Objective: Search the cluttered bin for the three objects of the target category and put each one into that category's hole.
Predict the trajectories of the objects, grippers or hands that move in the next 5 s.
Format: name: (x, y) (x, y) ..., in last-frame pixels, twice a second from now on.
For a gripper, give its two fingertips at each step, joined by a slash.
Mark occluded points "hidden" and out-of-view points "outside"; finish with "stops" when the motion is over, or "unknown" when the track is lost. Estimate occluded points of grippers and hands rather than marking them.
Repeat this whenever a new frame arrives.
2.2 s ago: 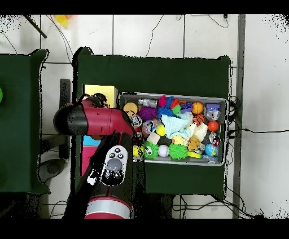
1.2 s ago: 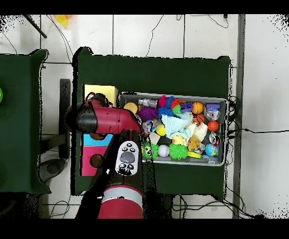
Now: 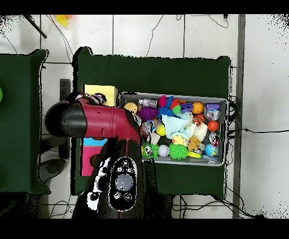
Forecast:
gripper: (95, 99)/(95, 99) (93, 97)/(93, 97) (102, 95)/(102, 95) (107, 97)/(107, 97) (97, 101)/(97, 101) (101, 98)/(101, 98) (108, 95)/(108, 95) (103, 98)/(103, 98) (101, 98)/(101, 98) (104, 96)/(104, 96) (104, 97)/(104, 97)

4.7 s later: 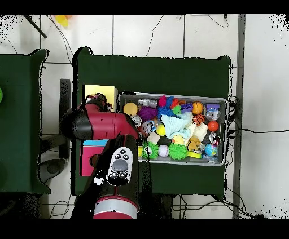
gripper: (104, 97)/(104, 97) (104, 97)/(104, 97) (103, 98)/(103, 98) (103, 98)/(103, 98) (103, 100)/(103, 100) (103, 101)/(103, 101) (102, 101)/(102, 101) stops

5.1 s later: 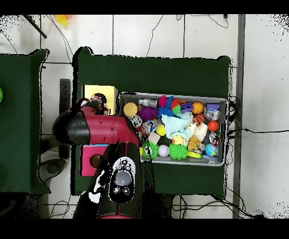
gripper: (100, 101)/(100, 101) (101, 103)/(101, 103) (100, 106)/(100, 106) (96, 106)/(96, 106) (96, 104)/(96, 104) (97, 102)/(97, 102) (97, 101)/(97, 101) (98, 101)/(98, 101) (99, 99)/(99, 99) stops

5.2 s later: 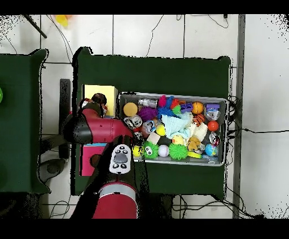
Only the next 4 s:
gripper: (99, 98)/(99, 98) (98, 97)/(98, 97) (98, 99)/(98, 99) (93, 105)/(93, 105) (83, 109)/(83, 109) (97, 100)/(97, 100) (133, 92)/(133, 92) (148, 85)/(148, 85) (144, 78)/(144, 78)

